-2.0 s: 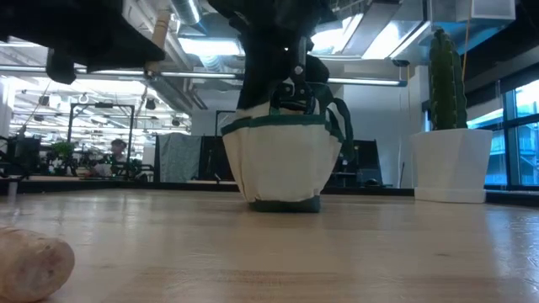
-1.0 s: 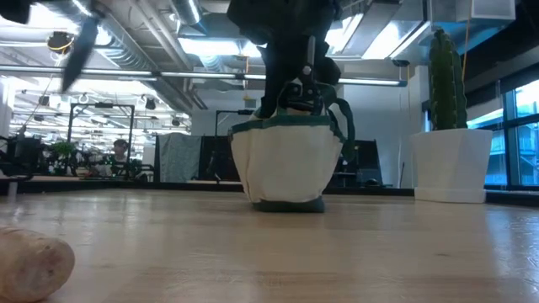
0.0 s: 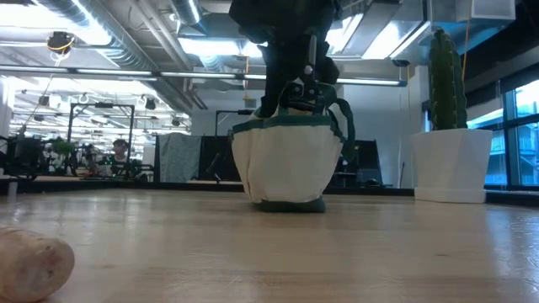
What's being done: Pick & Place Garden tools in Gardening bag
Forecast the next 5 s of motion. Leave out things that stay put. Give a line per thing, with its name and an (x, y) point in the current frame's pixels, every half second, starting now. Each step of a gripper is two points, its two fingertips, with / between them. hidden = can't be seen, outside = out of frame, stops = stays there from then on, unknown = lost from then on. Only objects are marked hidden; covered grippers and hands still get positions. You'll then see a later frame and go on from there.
canvas gardening bag with green trim: (289, 153) (291, 154) (296, 148) (300, 146) (302, 149) (304, 150) (306, 151) (307, 151) (308, 151) (310, 150) (315, 145)
wooden-handled metal trowel: hidden (13, 17) (178, 21) (232, 30) (242, 44) (250, 50) (258, 56) (259, 55) (259, 55) (261, 56) (264, 57)
black pruning shears: (307, 101) (313, 101) (325, 101) (332, 103) (331, 105) (335, 106) (338, 107) (339, 108) (341, 108) (345, 108) (350, 109)
robot's left gripper: outside outside outside (240, 13)/(240, 8) (247, 32)/(248, 27) (255, 45)/(258, 41) (263, 57)/(266, 53) (259, 39)/(262, 35) (257, 35)/(260, 31) (261, 43)/(263, 39) (263, 43)/(265, 38)
robot's right gripper: (268, 117)/(269, 117) (275, 119)/(276, 119) (277, 113)/(277, 114) (269, 93)/(269, 94) (272, 106)/(273, 106) (274, 110)/(275, 110) (276, 111)/(276, 111) (280, 112)/(281, 113) (287, 114)/(287, 114) (288, 114)/(288, 115) (286, 98)/(286, 98)

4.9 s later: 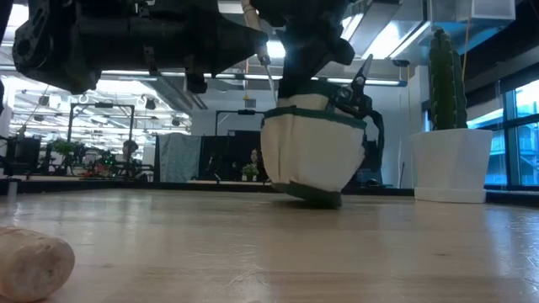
canvas gardening bag with green trim: (315, 145) (316, 145) (317, 146) (318, 146) (318, 146) (320, 146) (329, 146) (331, 146) (331, 147) (330, 147) (324, 149)
wooden-handled metal trowel: (263, 56) (267, 57) (275, 101) (279, 94) (281, 106) (284, 108) (296, 120) (296, 119) (296, 119) (295, 121) (289, 126)
black pruning shears: (349, 109) (351, 109) (356, 111) (357, 111) (359, 112) (360, 113) (367, 114) (369, 113) (370, 113) (370, 112) (365, 113)
robot's left gripper: (263, 42)/(265, 38) (269, 44)/(271, 40) (277, 91)/(280, 88) (282, 86)/(286, 83) (284, 97)/(287, 94) (286, 98)/(290, 95) (302, 109)/(306, 106) (301, 107)/(305, 104) (299, 110)/(305, 106) (281, 109)/(299, 103) (269, 94)/(288, 91)
robot's right gripper: (285, 97)/(286, 97) (286, 98)/(287, 99) (289, 100)/(290, 100) (289, 101)/(290, 101) (293, 102)/(293, 102) (297, 103)/(297, 103) (301, 104)/(301, 104) (300, 102)/(300, 103) (302, 103)/(302, 103) (304, 104)/(304, 104) (297, 102)/(308, 105)

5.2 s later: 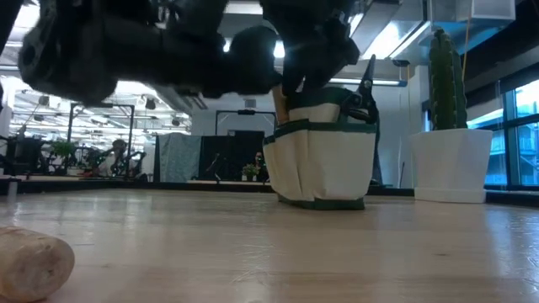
robot's left gripper: (262, 80)/(281, 78) (247, 10)/(263, 5) outside (245, 2)/outside (263, 27)/(278, 19) (267, 39)/(281, 32) (274, 65)/(287, 57) (270, 75)/(283, 67) (250, 121)/(263, 119) (248, 151)/(252, 151) (247, 151)/(248, 151)
robot's right gripper: (286, 96)/(304, 102) (301, 52)/(307, 72) outside/(381, 10) outside/(429, 29) (445, 82)/(434, 93) (444, 95)/(437, 118) (416, 150)/(416, 157) (388, 174)/(388, 174) (374, 191)/(374, 191) (368, 185)/(368, 185) (366, 183)/(366, 183)

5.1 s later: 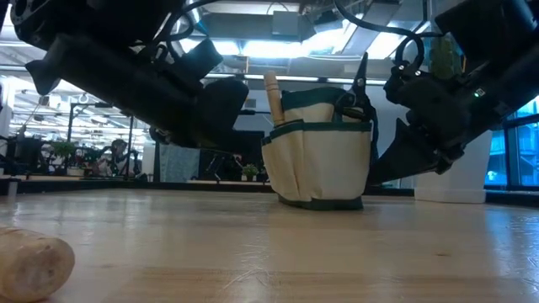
robot's left gripper: (247, 151)/(247, 151) (238, 150)/(238, 150) (236, 145)/(236, 145) (232, 140)/(232, 140) (239, 134)/(239, 134) (238, 134)/(238, 134) (230, 137)/(230, 137) (210, 150)/(210, 150) (169, 112)/(169, 112) outside outside
robot's right gripper: (365, 183)/(365, 183) (382, 192)/(382, 192) (437, 173)/(437, 173) outside outside outside/(416, 17) (261, 49)/(282, 101) (135, 52)/(179, 103) (235, 123)/(256, 149) (288, 125)/(271, 141) (363, 169)/(344, 158)

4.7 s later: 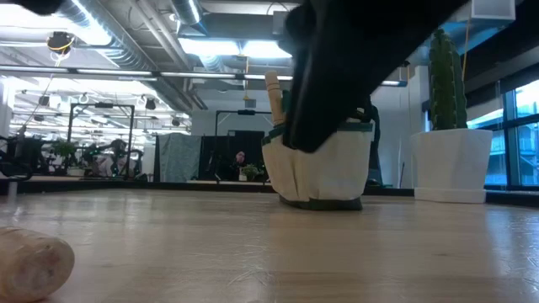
wooden-handled garden tool: (32, 264) (32, 264) (32, 264) (29, 266) (84, 193) hidden hidden hidden hidden hidden hidden
robot's left gripper: outside outside (35, 182)/outside outside (55, 204)/(36, 209) outside outside outside outside outside outside
robot's right gripper: (298, 147)/(287, 146) (365, 164)/(346, 153) (383, 152)/(366, 139) (374, 148)/(361, 134) (380, 147)/(364, 131) (326, 20)/(327, 16) outside outside outside outside outside

